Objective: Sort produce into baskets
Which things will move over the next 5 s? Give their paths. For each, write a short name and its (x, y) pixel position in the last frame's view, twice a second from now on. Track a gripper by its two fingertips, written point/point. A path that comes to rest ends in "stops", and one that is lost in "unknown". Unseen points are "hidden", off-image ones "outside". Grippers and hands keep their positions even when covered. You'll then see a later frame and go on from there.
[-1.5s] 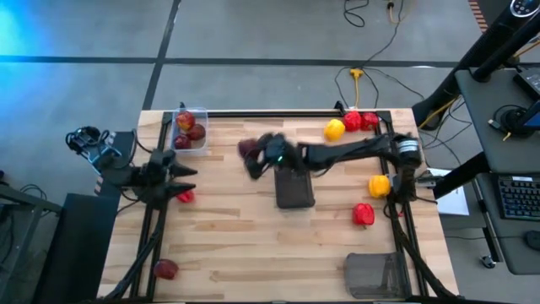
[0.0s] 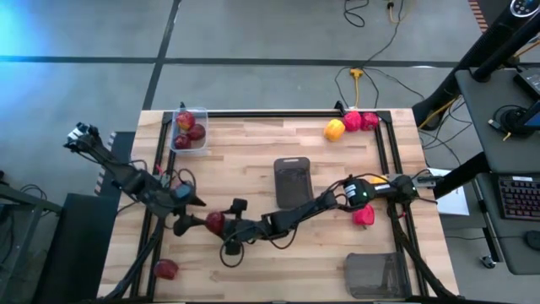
dark red apple: (216, 223) (213, 222) (210, 221) (212, 221) (211, 220) (212, 223) (211, 213) hidden (191, 138) stops
robot's left gripper: (206, 207)/(207, 223) (211, 209)/(212, 229) (210, 205)/(214, 224) (207, 202)/(201, 226) (208, 206)/(200, 228) (215, 211)/(204, 230) (212, 211)/(206, 229) (202, 149)/(210, 163) (181, 130)/(192, 141) (186, 137)/(197, 150) (187, 130)/(200, 143)
robot's right gripper: (215, 229)/(219, 211) (221, 226)/(223, 207) (222, 228)/(224, 208) (231, 231)/(233, 210) (261, 228)/(267, 207) (263, 231)/(271, 210) (267, 220)/(276, 199) (273, 168)/(288, 148) (283, 140)/(291, 119) (281, 134)/(286, 112) (280, 136)/(283, 114)

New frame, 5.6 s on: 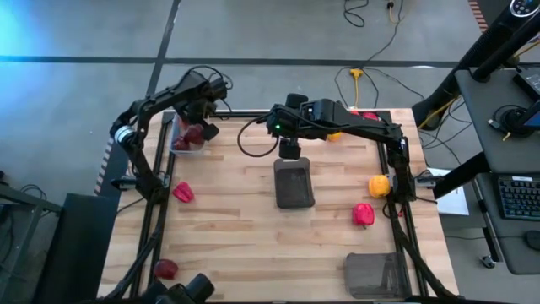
robot's left gripper: (186, 124)/(200, 137) (187, 120)/(200, 131) (181, 125)/(195, 137) (182, 132)/(197, 142) (185, 133)/(200, 143) (199, 170)/(210, 183) (184, 245)/(183, 267) (167, 255)/(162, 279) (166, 257)/(157, 280) (165, 246)/(160, 262) (186, 182)/(190, 196)
robot's right gripper: (282, 137)/(285, 115) (282, 138)/(286, 116) (282, 144)/(286, 122) (282, 145)/(286, 123) (281, 146)/(286, 125) (274, 162)/(279, 140) (262, 191)/(267, 169) (270, 209)/(278, 188) (273, 213)/(283, 194) (262, 215)/(272, 195) (264, 206)/(273, 184)

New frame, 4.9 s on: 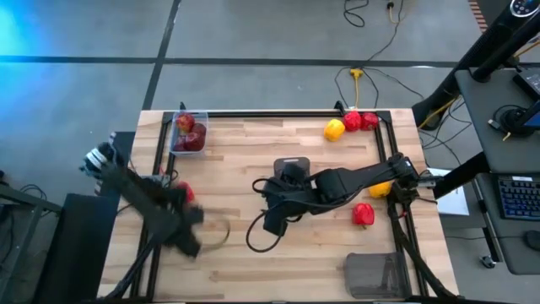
red bell pepper: (183, 193) (183, 193) (183, 193) (183, 193) (183, 193) (183, 193) (182, 193) (179, 196) (186, 192) (254, 198) (282, 182)
robot's left gripper: (182, 201)/(182, 216) (164, 126)/(179, 131) (168, 127)/(183, 128) (171, 126)/(189, 130) (192, 141)/(206, 152) (187, 166)/(187, 189) (184, 180)/(177, 201) (179, 185)/(169, 203) (188, 186)/(182, 198) (256, 194)/(257, 206) (288, 179)/(294, 188)
robot's right gripper: (262, 208)/(271, 186) (270, 199)/(279, 176) (269, 178)/(276, 155) (270, 165)/(277, 143) (271, 162)/(278, 140) (269, 176)/(278, 154) (277, 195)/(289, 174) (278, 197)/(290, 177) (279, 197)/(290, 177) (292, 202)/(304, 181) (318, 217)/(329, 194)

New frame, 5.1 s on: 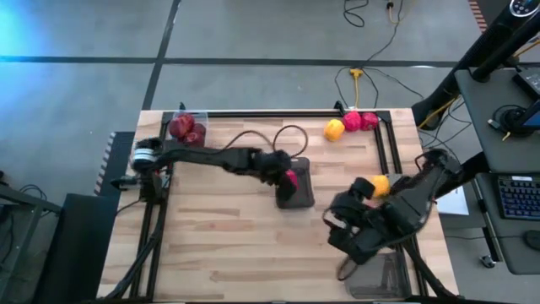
red bell pepper: hidden hidden (363, 215) (363, 215) (364, 219) (367, 227) (367, 236) (364, 239) (339, 216) (304, 180) hidden
robot's left gripper: (285, 176)/(293, 185) (278, 166)/(289, 175) (275, 155)/(289, 167) (273, 177)/(287, 192) (243, 182)/(255, 197) (220, 193)/(233, 207) (224, 206)/(235, 220) (221, 201)/(231, 215) (221, 199)/(232, 213) (232, 197)/(244, 210) (229, 205)/(238, 220)
robot's right gripper: (325, 220)/(335, 198) (342, 226)/(350, 203) (366, 216)/(371, 194) (364, 216)/(374, 199) (357, 212)/(376, 206) (356, 223)/(375, 220) (358, 234)/(380, 235) (357, 240)/(376, 242) (334, 209)/(348, 210) (299, 170)/(313, 165) (287, 165)/(299, 155)

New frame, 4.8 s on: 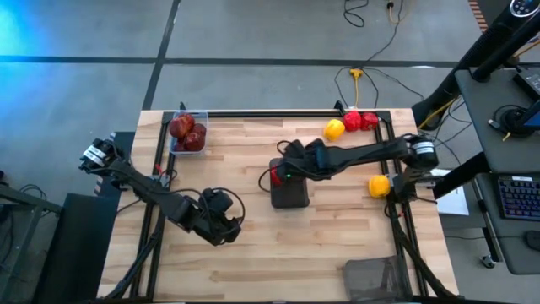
red bell pepper: (352, 121) (352, 121) (352, 121) hidden (351, 121) (348, 122) (338, 124) (311, 148) (290, 180) (288, 184) (288, 185)
robot's left gripper: (232, 204)/(243, 217) (226, 205)/(235, 220) (227, 204)/(237, 219) (227, 202)/(237, 216) (228, 196)/(239, 209) (230, 187)/(242, 199) (228, 183)/(240, 197) (232, 195)/(241, 211) (234, 211)/(242, 227) stops
robot's right gripper: (285, 161)/(298, 151) (287, 166)/(299, 154) (276, 154)/(290, 141) (325, 125)/(343, 119) (344, 119)/(361, 113) (341, 126)/(356, 120) (337, 117)/(350, 111) (303, 163)/(313, 153) (282, 186)/(294, 173) (278, 176)/(292, 163) (335, 132)/(353, 126)

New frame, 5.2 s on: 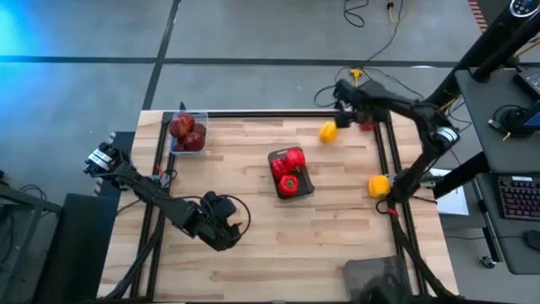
red bell pepper: (369, 121) (369, 121) (367, 122) (363, 120) (359, 118) (349, 125) (330, 147) (311, 169) (304, 181) stops
robot's right gripper: (349, 124)/(368, 121) (356, 114)/(373, 114) (352, 122)/(369, 123) (344, 120)/(362, 120) (348, 114)/(366, 114) (347, 121)/(363, 120) (345, 123)/(358, 119) (314, 170)/(325, 164) (298, 193)/(310, 186) (299, 182)/(315, 173) (315, 137)/(333, 136)

